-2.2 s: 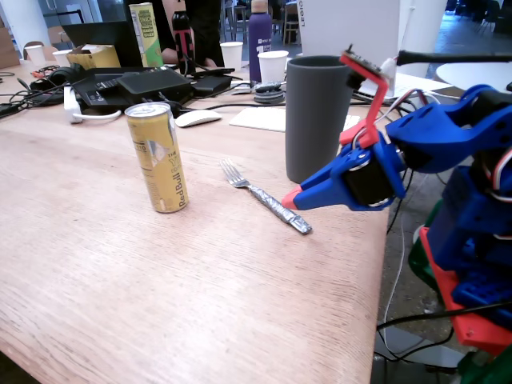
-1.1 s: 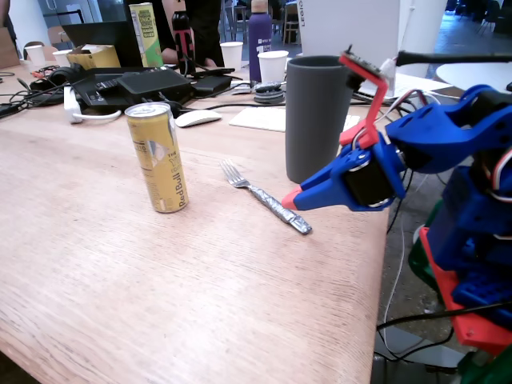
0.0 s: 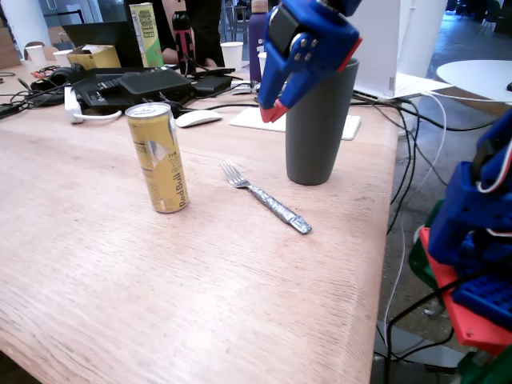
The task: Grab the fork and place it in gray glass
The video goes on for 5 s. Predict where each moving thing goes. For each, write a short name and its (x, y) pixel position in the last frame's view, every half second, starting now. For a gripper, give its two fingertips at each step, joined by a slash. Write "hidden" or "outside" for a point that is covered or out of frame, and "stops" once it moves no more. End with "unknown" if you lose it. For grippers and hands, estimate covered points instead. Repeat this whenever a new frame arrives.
silver fork with taped handle: (266, 198) (266, 198) (266, 198) (266, 198) (266, 198) (266, 198) (266, 198) (265, 192) (257, 166) (249, 140) (227, 103)
gripper: (261, 121)/(261, 121) (268, 130)/(268, 130) (263, 166)/(263, 166) (264, 197)/(265, 197) (261, 200)/(283, 188) (266, 190)/(288, 181) (269, 203)/(291, 193) (269, 203)/(280, 198) (272, 204)/(276, 202) (248, 152)/(252, 150) (225, 124)/(230, 123)

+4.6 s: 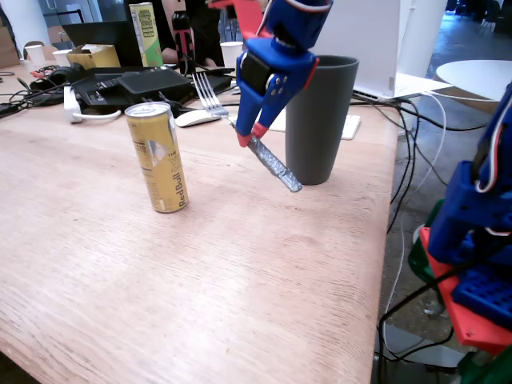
silver fork with taped handle: (247, 134) (222, 95) hidden hidden (307, 5) (325, 13) (319, 43) (318, 88) (318, 108) (318, 108) hidden
tall gray glass: (318, 119) (318, 119) (318, 119) (318, 119) (318, 119) (318, 119) (318, 119) (328, 121) (333, 122) stops
gripper: (247, 144)/(251, 143) (225, 112)/(230, 112) outside outside outside outside (310, 54)/(314, 52) (304, 66)/(322, 59) (307, 30)/(343, 17) outside (182, 65)/(189, 33)

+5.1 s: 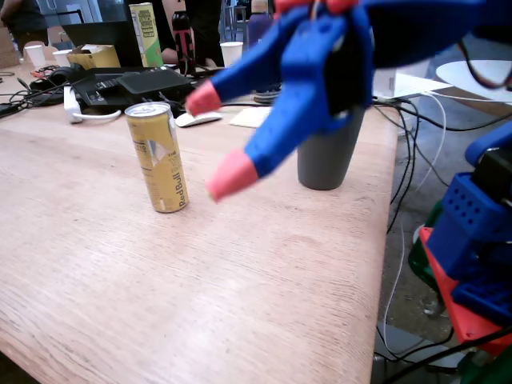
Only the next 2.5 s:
gripper: (196, 126)/(200, 87) (227, 212)/(222, 187) (284, 270)/(283, 270) (284, 218)/(284, 218) stops

